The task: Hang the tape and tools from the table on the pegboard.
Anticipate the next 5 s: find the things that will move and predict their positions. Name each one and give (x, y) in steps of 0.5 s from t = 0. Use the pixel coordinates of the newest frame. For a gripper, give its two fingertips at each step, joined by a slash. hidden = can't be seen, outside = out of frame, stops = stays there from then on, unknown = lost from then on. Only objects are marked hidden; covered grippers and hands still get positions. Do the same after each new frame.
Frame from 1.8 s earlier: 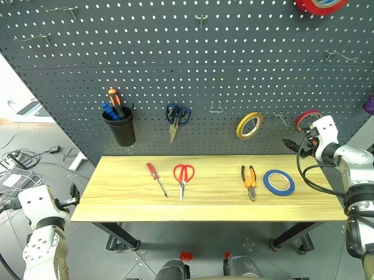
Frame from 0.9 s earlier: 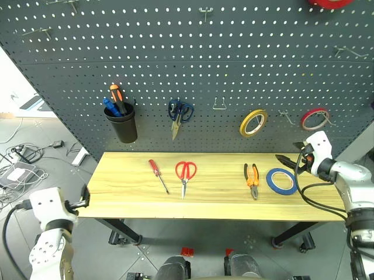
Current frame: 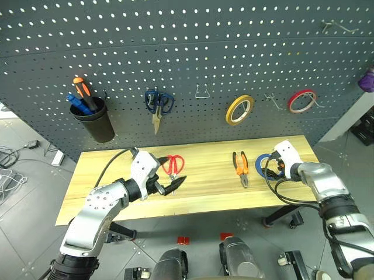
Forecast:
blue tape roll: (270, 167) (272, 163) (271, 162) (277, 152) (279, 129) (286, 93) (280, 94) (273, 94) (269, 95) (267, 95) (266, 95)
orange and black pliers: (241, 168) (244, 163) (243, 163) (243, 163) (244, 162) (241, 159) (239, 158) (237, 157) stops
red-handled scissors: (173, 171) (173, 165) (172, 164) (172, 164) (173, 163) (169, 163) (167, 163) (165, 163) stops
red-handled screwdriver: (142, 169) (142, 164) (140, 164) (140, 164) (141, 162) (137, 163) (135, 163) (132, 164) stops
left gripper: (170, 157)/(187, 176) (189, 167)/(203, 190) (193, 168)/(206, 192) (190, 166)/(204, 188) (192, 150)/(208, 174) (199, 143)/(212, 170) (186, 155)/(197, 182) (174, 167)/(182, 193) (169, 170)/(177, 196) (166, 173)/(174, 199) (164, 176)/(172, 201)
right gripper: (262, 169)/(276, 159) (261, 169)/(272, 164) (264, 169)/(269, 166) (271, 160)/(275, 157) (266, 141)/(271, 139) (268, 108)/(273, 106) (251, 124)/(263, 122) (234, 140)/(253, 138) (228, 142)/(250, 143) (225, 148)/(247, 150) (227, 157)/(243, 158)

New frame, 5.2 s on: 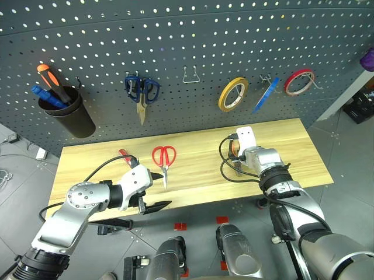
blue tape roll: (266, 95) (267, 94) (267, 95) (271, 92) (270, 91) (274, 89) (275, 91) (279, 92) stops
orange and black pliers: (236, 156) (235, 156) (227, 155) (210, 122) (187, 49) (181, 47) (193, 54) (202, 58) stops
red-handled scissors: (164, 163) (164, 163) (165, 162) (165, 161) (163, 160) (163, 159) (165, 157) (167, 156) (168, 156) (167, 157) (157, 151)
red-handled screwdriver: (131, 164) (131, 164) (132, 164) (132, 163) (131, 162) (131, 161) (132, 159) (134, 157) stops
left gripper: (164, 176)/(172, 201) (165, 174)/(174, 200) (159, 170)/(171, 193) (152, 153)/(168, 173) (153, 123)/(174, 141) (156, 111)/(178, 128) (143, 128)/(169, 136) (139, 151)/(167, 150) (152, 162)/(173, 161) (162, 168)/(168, 167) (151, 161)/(156, 161)
right gripper: (230, 160)/(241, 160) (231, 162)/(240, 162) (224, 161)/(233, 160) (207, 131)/(216, 129) (181, 62)/(195, 58) (178, 62)/(192, 58) (182, 86)/(202, 78) (177, 129)/(201, 113) (170, 170)/(183, 145) (172, 183)/(181, 156) (178, 171)/(189, 144)

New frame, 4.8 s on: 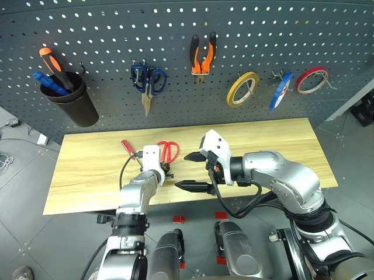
red-handled scissors: (166, 158) (144, 141) (131, 101) (138, 91) (142, 91) (143, 90) (144, 90) (148, 87) (146, 85) (144, 86) (147, 85)
red-handled screwdriver: (134, 156) (135, 156) (134, 156) (135, 156) (134, 156) (133, 156) (133, 156) (133, 155) (129, 155) (102, 134) (56, 69)
left gripper: (162, 169)/(166, 169) (136, 150)/(141, 151) (119, 111)/(129, 114) (125, 98)/(136, 102) (130, 101)/(140, 104) (133, 105)/(143, 107) (121, 127)/(143, 128) (106, 147)/(132, 144) (113, 153)/(128, 150) (98, 132)/(105, 131) (49, 62)/(61, 63)
right gripper: (174, 184)/(183, 158) (183, 153)/(197, 123) (178, 135)/(194, 104) (172, 128)/(189, 97) (171, 127)/(188, 96) (170, 127)/(187, 97) (170, 135)/(186, 106) (159, 146)/(175, 118) (155, 154)/(170, 126) (156, 148)/(169, 118) (144, 120)/(160, 88)

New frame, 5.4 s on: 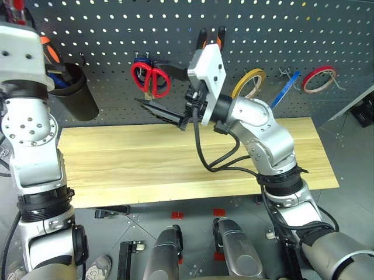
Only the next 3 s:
blue tape roll: (285, 90) (276, 89) (268, 89) (264, 89) (265, 92) (267, 104) (269, 117)
orange and black pliers: (209, 52) (200, 55) (190, 58) (186, 61) (189, 66) (198, 79) (207, 92)
red-handled scissors: (150, 85) (143, 86) (135, 88) (132, 90) (136, 93) (148, 103) (161, 113)
red-handled screwdriver: (19, 16) (34, 31) (33, 45) (18, 55) hidden hidden (91, 114)
left gripper: (11, 7)/(26, 9) (24, 21)/(41, 22) (23, 35)/(39, 34) (4, 45)/(26, 40) (8, 57)/(44, 48) (47, 109)/(81, 104) (85, 162)/(119, 159)
right gripper: (135, 99)/(153, 64) (133, 97)/(153, 62) (134, 98)/(155, 62) (134, 98)/(156, 63) (143, 104)/(165, 71) (186, 131)/(207, 110) (228, 159)/(248, 149)

